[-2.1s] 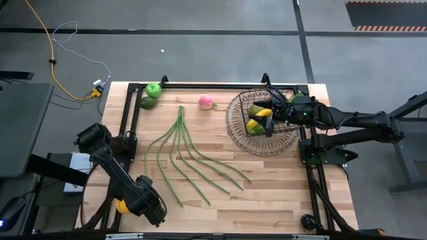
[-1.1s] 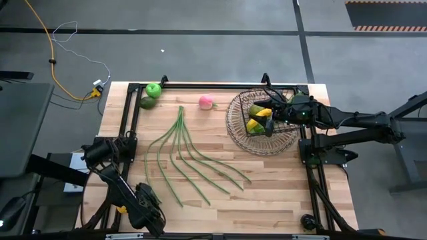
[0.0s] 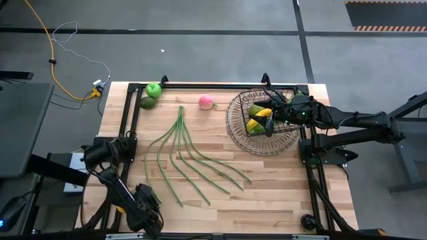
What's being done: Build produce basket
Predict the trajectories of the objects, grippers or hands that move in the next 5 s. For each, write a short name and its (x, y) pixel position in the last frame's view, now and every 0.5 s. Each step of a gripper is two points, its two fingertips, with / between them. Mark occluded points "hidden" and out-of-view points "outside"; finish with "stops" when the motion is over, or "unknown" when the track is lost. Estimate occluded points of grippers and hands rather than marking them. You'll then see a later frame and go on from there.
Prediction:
yellow starfruit: (123, 205) (123, 205) (123, 205) (123, 203) (139, 189) (170, 144) (191, 117) (204, 115) (216, 112) (216, 110) (215, 108)
robot's left gripper: (124, 199)/(130, 202) (123, 199)/(131, 203) (121, 199)/(128, 203) (124, 202)/(125, 202) (130, 195)/(131, 197) (167, 137)/(168, 139) (200, 117)/(200, 119) (207, 110)/(208, 112) (211, 114)/(212, 115) stops
robot's right gripper: (249, 115)/(254, 104) (249, 115)/(254, 104) (249, 115)/(254, 103) (249, 115)/(254, 103) (249, 115)/(254, 103) (249, 115)/(254, 104) (249, 116)/(252, 105) (241, 113)/(243, 103) (219, 119)/(222, 109) (219, 117)/(221, 108) (219, 114)/(220, 112)

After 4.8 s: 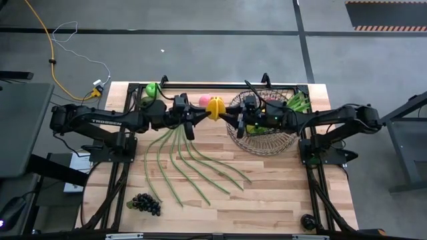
yellow starfruit: (216, 108) (215, 109) (236, 103) (257, 101) (257, 103) (252, 105) (251, 109) stops
robot's left gripper: (211, 111)/(211, 113) (210, 111)/(211, 115) (197, 106)/(198, 115) (185, 96)/(187, 105) (186, 97)/(188, 105) (186, 97)/(188, 105) (185, 95)/(188, 104) (186, 98)/(188, 106) (183, 101)/(183, 110) (183, 103)/(183, 111) (182, 96)/(184, 104)
robot's right gripper: (219, 115)/(220, 111) (220, 114)/(220, 113) (242, 107)/(242, 107) (263, 101)/(263, 100) (258, 107)/(258, 107) (252, 108)/(253, 108) (249, 111)/(255, 109) (260, 108)/(267, 105) (256, 111)/(259, 104) (251, 115)/(254, 108) (251, 114)/(254, 107)

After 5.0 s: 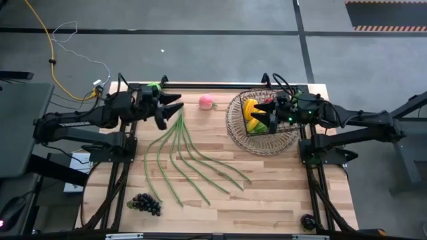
pink peach: (206, 103) (206, 103) (206, 103) (206, 103) (206, 103) (206, 100) (205, 97) (207, 106) (221, 108) (238, 112) (254, 117)
robot's left gripper: (182, 96)/(184, 104) (194, 93)/(199, 100) (203, 91)/(212, 99) (204, 97)/(213, 105) (202, 98)/(212, 105) (202, 99)/(209, 105) (208, 86)/(213, 93) (197, 100)/(199, 109) (230, 104)/(234, 114) (256, 111)/(259, 121) (252, 110)/(257, 124)
robot's right gripper: (251, 114)/(254, 107) (251, 114)/(254, 107) (251, 114)/(254, 107) (251, 115)/(254, 109) (251, 115)/(254, 109) (251, 115)/(254, 109) (251, 115)/(254, 108) (251, 115)/(254, 108) (254, 102)/(256, 94) stops

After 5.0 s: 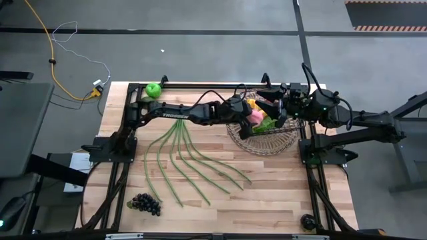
pink peach: (254, 117) (261, 119) (259, 123) stops
dark mangosteen: (308, 222) (308, 222) (308, 222) (308, 222) (308, 222) (308, 222) (308, 222) (310, 222) (310, 222) (306, 225) (272, 210)
robot's left gripper: (252, 110)/(257, 124) (242, 96)/(247, 112) (208, 89)/(211, 107) (191, 99)/(193, 116) (191, 97)/(193, 114) (190, 94)/(193, 111) stops
robot's right gripper: (255, 101)/(257, 92) (255, 101)/(257, 92) (253, 108)/(255, 98) (252, 113)/(254, 102) (262, 142)/(266, 137) (292, 202)/(300, 196) (301, 222)/(310, 215) (306, 225)/(315, 218) (307, 224)/(316, 217) (302, 223)/(306, 219) (274, 206)/(275, 204)

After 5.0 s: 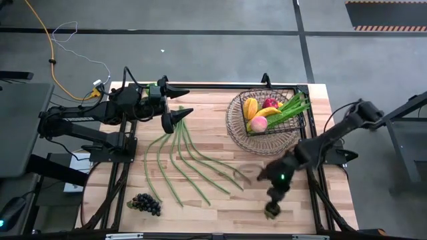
dark mangosteen: (272, 210) (232, 139) (230, 111) (233, 100) (262, 109) hidden hidden hidden hidden hidden hidden
robot's left gripper: (190, 92)/(193, 109) (187, 93)/(188, 108) (187, 96)/(189, 110) (187, 97)/(189, 112) (187, 96)/(189, 111) (187, 96)/(189, 111) (182, 96)/(185, 111) (184, 103)/(186, 117) (185, 103)/(186, 117) (165, 84)/(178, 90) (147, 98)/(158, 108)
robot's right gripper: (274, 206)/(275, 204) (239, 140)/(238, 138) (237, 111)/(237, 107) (238, 105)/(238, 101) (269, 103)/(272, 101) (266, 105)/(270, 103) (260, 108)/(268, 103) (242, 108)/(245, 100) (241, 118)/(241, 108) stops

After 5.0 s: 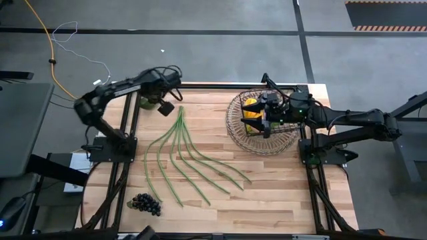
dark green avocado: (148, 103) (148, 103) (148, 104) (146, 107) (144, 110) (142, 113) (147, 130) (146, 129) (145, 126) (147, 125) hidden
robot's left gripper: (147, 98)/(158, 108) (142, 102)/(152, 113) (145, 97)/(153, 108) (145, 100)/(152, 112) (141, 105)/(149, 115) (142, 108)/(146, 114) (155, 104)/(157, 107) (155, 108)/(160, 116) (145, 117)/(153, 127) (140, 117)/(146, 129) (149, 117)/(158, 125)

